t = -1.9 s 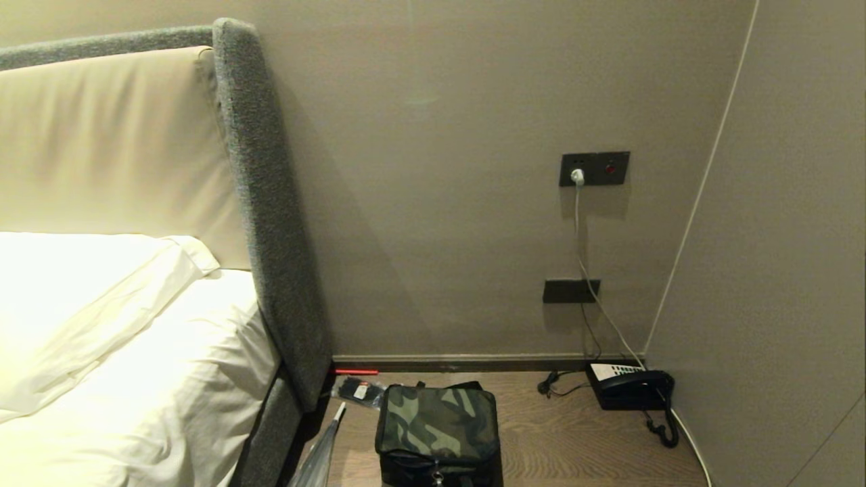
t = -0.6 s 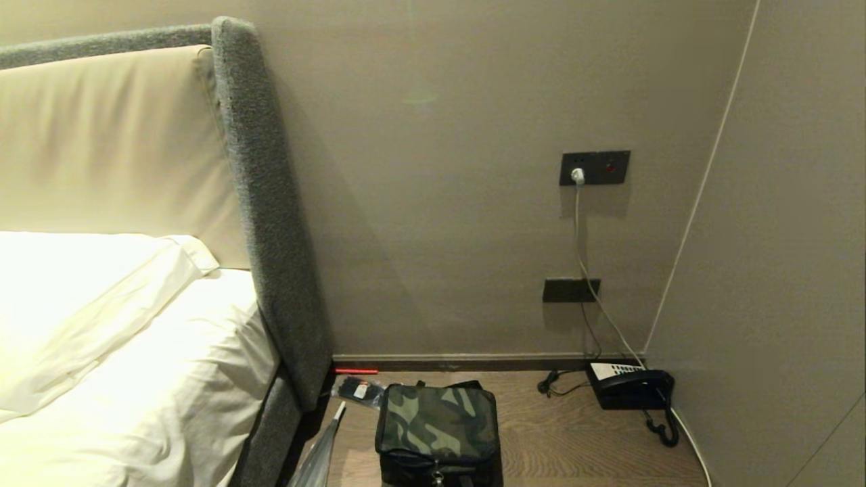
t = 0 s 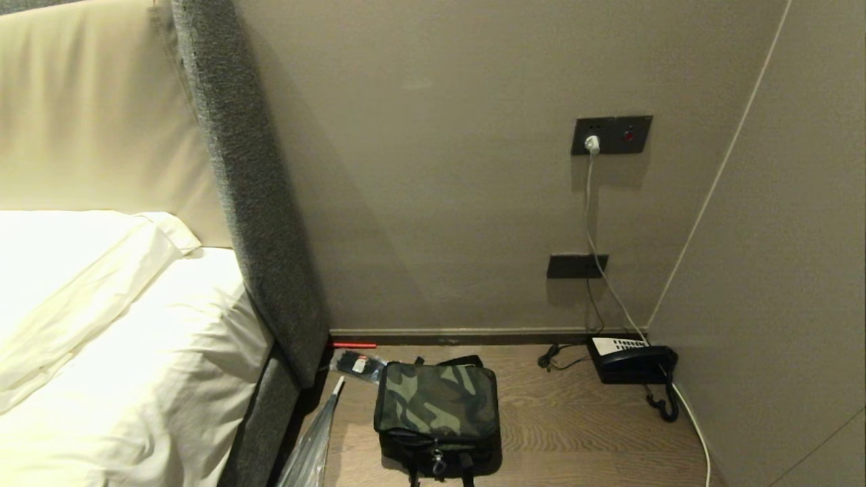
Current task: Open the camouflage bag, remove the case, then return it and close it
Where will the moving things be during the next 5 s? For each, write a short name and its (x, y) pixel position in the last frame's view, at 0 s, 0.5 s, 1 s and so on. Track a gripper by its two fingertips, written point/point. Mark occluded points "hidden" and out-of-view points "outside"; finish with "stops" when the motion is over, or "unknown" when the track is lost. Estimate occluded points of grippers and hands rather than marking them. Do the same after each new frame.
camouflage bag: (438, 413) (437, 392) (436, 372) (436, 355) (435, 337) (434, 319) (433, 303) (432, 286) (432, 272) stops

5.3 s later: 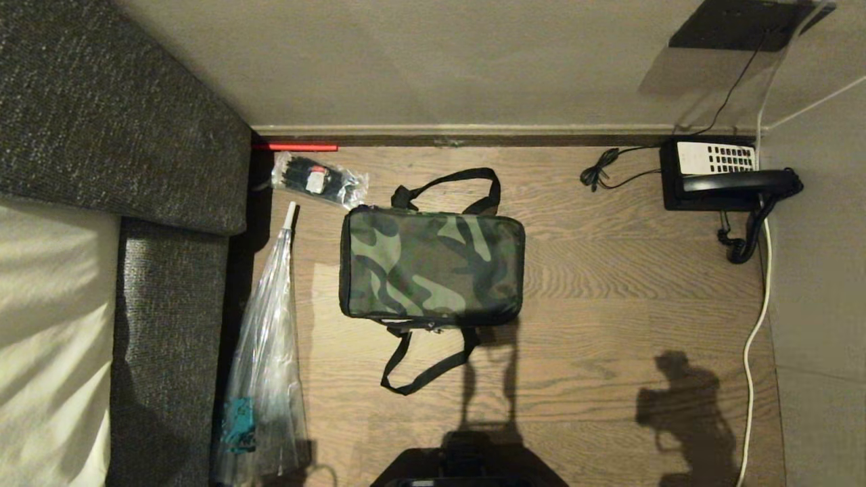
robot's right gripper: outside (677, 343)/(678, 343) (558, 360)/(559, 360) (485, 359)/(500, 353) (434, 355)/(472, 341) (416, 341)/(463, 328) (406, 341)/(454, 329) (398, 336)/(447, 325) (398, 332)/(447, 322) (402, 329)/(437, 322) (419, 324)/(421, 323)

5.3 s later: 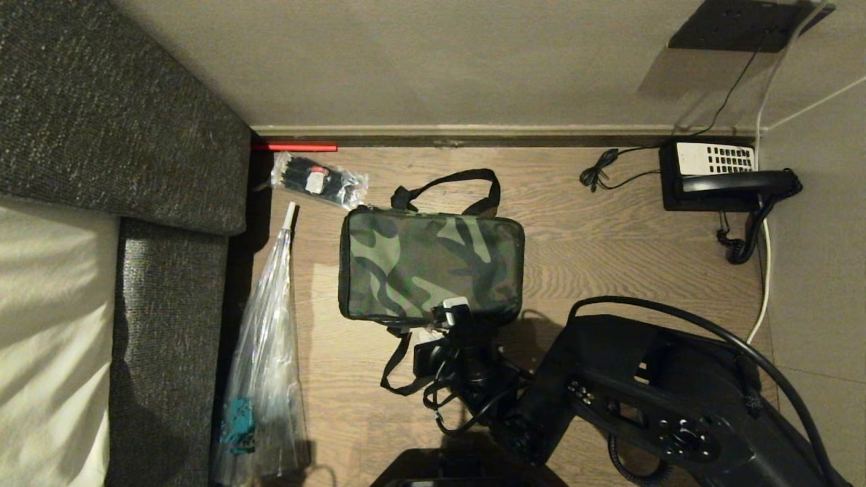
robot's right gripper: (422, 327)/(424, 327) (435, 330)/(437, 330) (449, 325)/(451, 325) (466, 317)/(468, 316) (491, 320)/(493, 320) (512, 316)/(514, 316) (519, 316)/(520, 316) (525, 319)/(526, 319) (537, 315)/(539, 315) (544, 305)/(545, 305) (543, 296)/(545, 296)

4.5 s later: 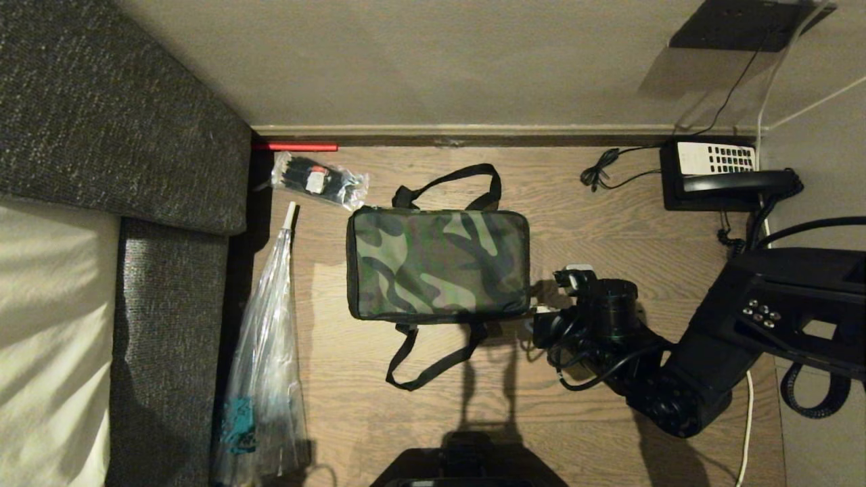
robot's right gripper: (544, 305)/(545, 305) (543, 296)/(545, 296) (543, 291)/(545, 291) (544, 284)/(545, 284) (546, 275)/(548, 275) (545, 267)/(547, 267) (544, 261)/(545, 261) (545, 249)/(547, 249) (542, 241)/(544, 241) (541, 235)/(542, 235) (538, 228)/(540, 228)

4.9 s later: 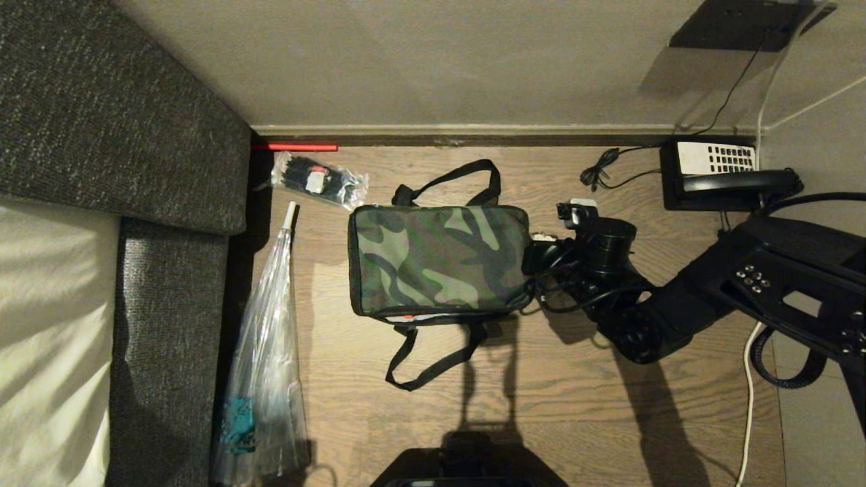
robot's right gripper: (539, 229)/(540, 229) (538, 226)/(539, 226) (536, 218)/(537, 218) (538, 212)/(539, 212) (541, 215)/(543, 215) (542, 215)/(543, 216) (540, 203)/(542, 204) (536, 200)/(537, 201) (528, 200)/(529, 200) stops

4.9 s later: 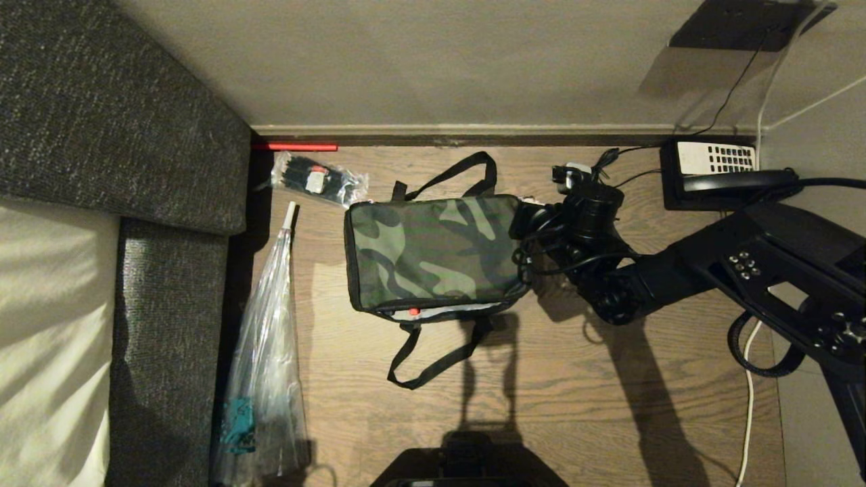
robot's right gripper: (526, 194)/(528, 194) (518, 207)/(545, 210) (540, 229)/(578, 235) (518, 235)/(553, 253) (496, 235)/(529, 257) (479, 248)/(514, 269) (493, 252)/(528, 268) (493, 244)/(528, 262) (485, 245)/(518, 265) (476, 242)/(508, 263) (466, 234)/(497, 258)

